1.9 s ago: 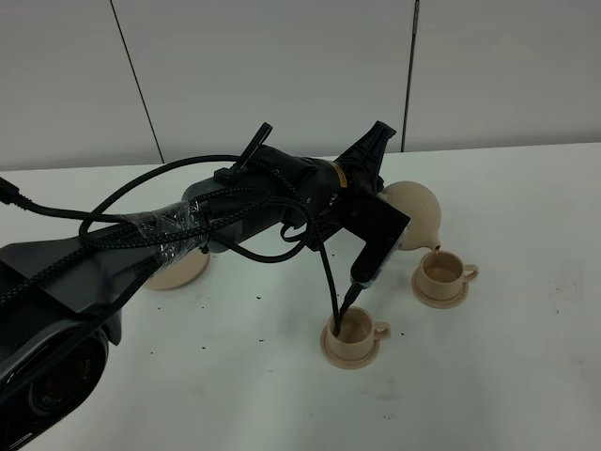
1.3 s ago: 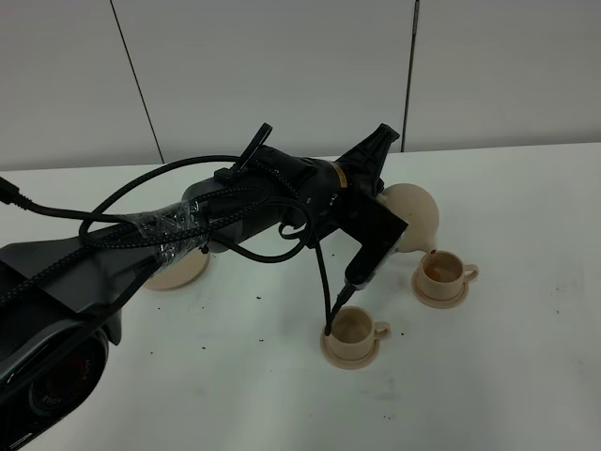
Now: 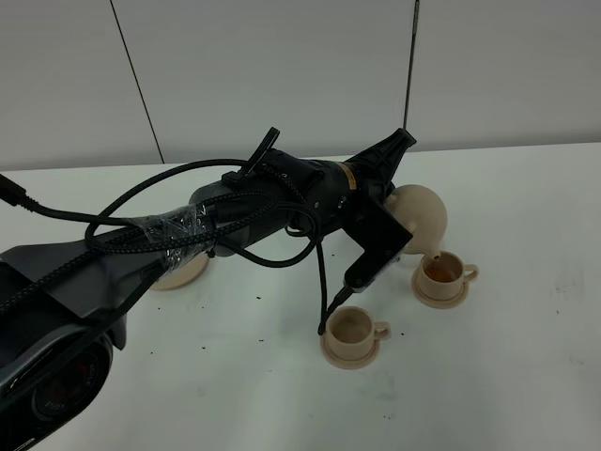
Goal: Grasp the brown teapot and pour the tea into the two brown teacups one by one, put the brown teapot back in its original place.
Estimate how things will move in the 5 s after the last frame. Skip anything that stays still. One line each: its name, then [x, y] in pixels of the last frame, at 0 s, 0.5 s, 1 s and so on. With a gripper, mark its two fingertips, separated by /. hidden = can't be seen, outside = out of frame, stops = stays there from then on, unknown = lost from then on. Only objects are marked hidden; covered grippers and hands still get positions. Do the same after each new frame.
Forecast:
brown teapot: [415, 219] [414, 218] [417, 216] [420, 213] [424, 211] stops
black robot gripper: [393, 193]/[386, 201] [394, 190]/[386, 199] [396, 189]/[389, 197] [400, 187]/[393, 195] [404, 184]/[397, 193] stops

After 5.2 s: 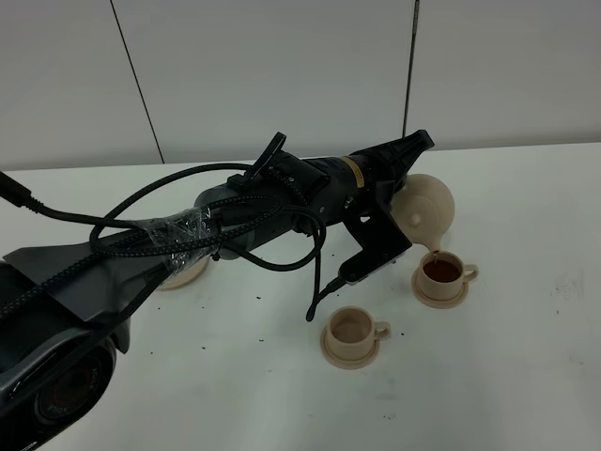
brown teapot: [423, 209] [425, 207] [427, 205] [431, 203] [423, 181] [393, 166] [359, 169] [364, 209] [369, 242] [371, 247] [363, 241]
black robot gripper: [405, 181]/[397, 190] [405, 181]/[398, 190] [405, 181]/[398, 190] [404, 182]/[398, 191] [391, 169]/[389, 179] [358, 166]/[361, 176] [329, 169]/[333, 177] [332, 206]/[336, 215] [336, 238]/[340, 246] [339, 240]/[343, 249] [330, 233]/[334, 241]

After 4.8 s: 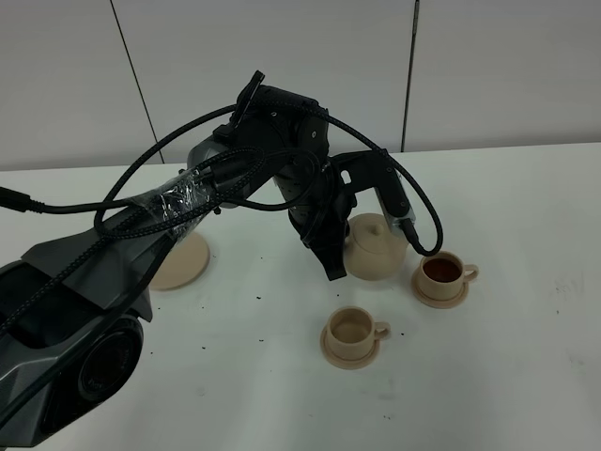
brown teapot: [373, 247] [352, 234] [341, 214] [293, 244] [258, 271] [272, 266] [290, 267] [297, 278] [304, 280] [308, 277] [312, 277]
black robot gripper: [341, 239]/[345, 247] [319, 226]/[323, 234] [306, 206]/[310, 214] [259, 232]/[262, 241] [225, 254]/[226, 263] [239, 250]/[237, 259] [258, 248]/[254, 257] [266, 254]/[261, 263] [275, 255]/[269, 264] [280, 251]/[274, 260] [285, 251]/[279, 259]

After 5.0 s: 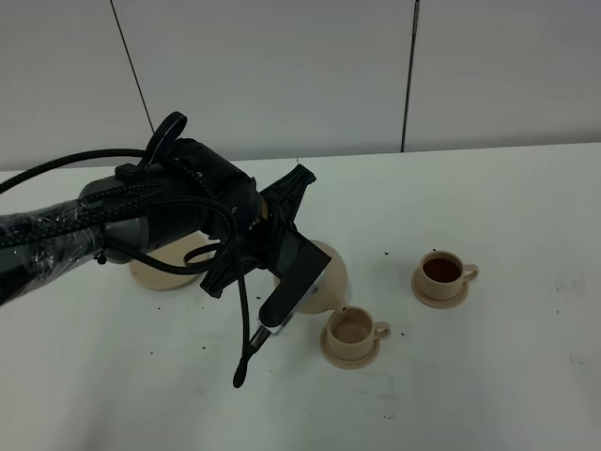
brown teapot: [312, 277] [313, 277] [318, 274] [321, 274] [329, 273] [326, 273] [328, 271] [329, 270] [334, 270] [335, 270] [337, 265]
black robot gripper: [285, 251]/[279, 259] [290, 249]/[283, 256] [297, 244]/[290, 252] [302, 244]/[294, 252] [310, 242]/[302, 250] [309, 242]/[301, 250] [312, 240]/[303, 247] [314, 239]/[306, 246] [319, 239]/[311, 245] [322, 239]/[313, 245] [325, 235]/[316, 241]

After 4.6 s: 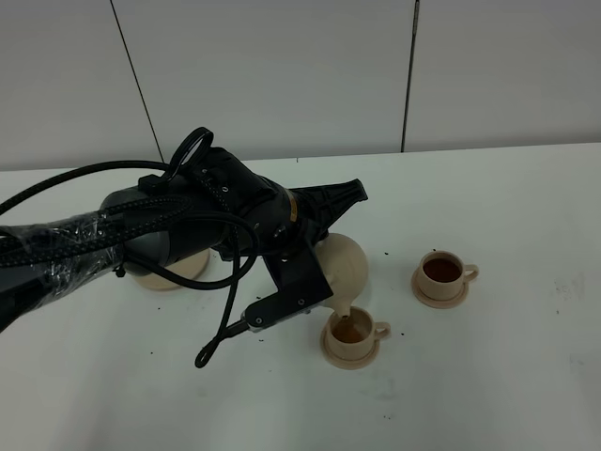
brown teapot: [335, 270] [338, 265] [340, 260] [347, 260] [348, 261] [350, 262] [347, 261] [349, 262] [351, 263] [353, 265] [356, 266]
black robot gripper: [322, 239]/[314, 245] [325, 234]/[317, 240] [329, 229]/[320, 235] [337, 230]/[327, 236] [339, 231]/[329, 236] [342, 232]/[332, 237] [340, 231]/[330, 235] [343, 232]/[333, 236] [345, 233]/[335, 237] [349, 235]/[338, 239] [352, 236]/[341, 240]

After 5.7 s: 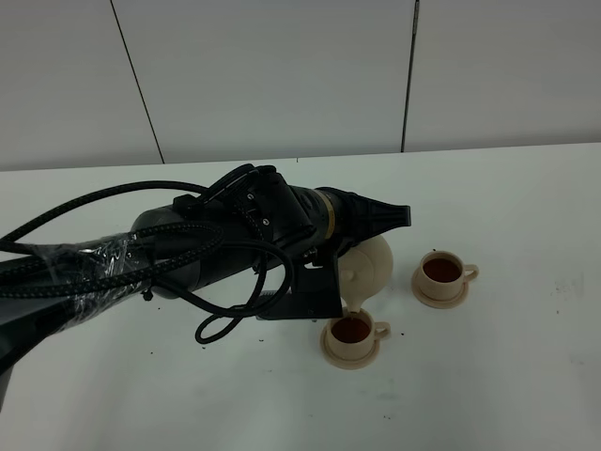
brown teapot: [361, 268] [361, 268] [361, 268] [361, 268] [360, 268] [359, 269] [359, 270] [359, 270] [357, 271] [353, 273] [348, 276]
black robot gripper: [356, 238]/[346, 241] [356, 238]/[346, 241] [356, 238]/[346, 241] [356, 238]/[346, 241] [355, 238]/[345, 242] [355, 239]/[344, 243] [354, 240]/[344, 243] [354, 240]/[344, 243] [352, 241]/[342, 245] [348, 242]/[338, 247] [344, 244]/[333, 249]

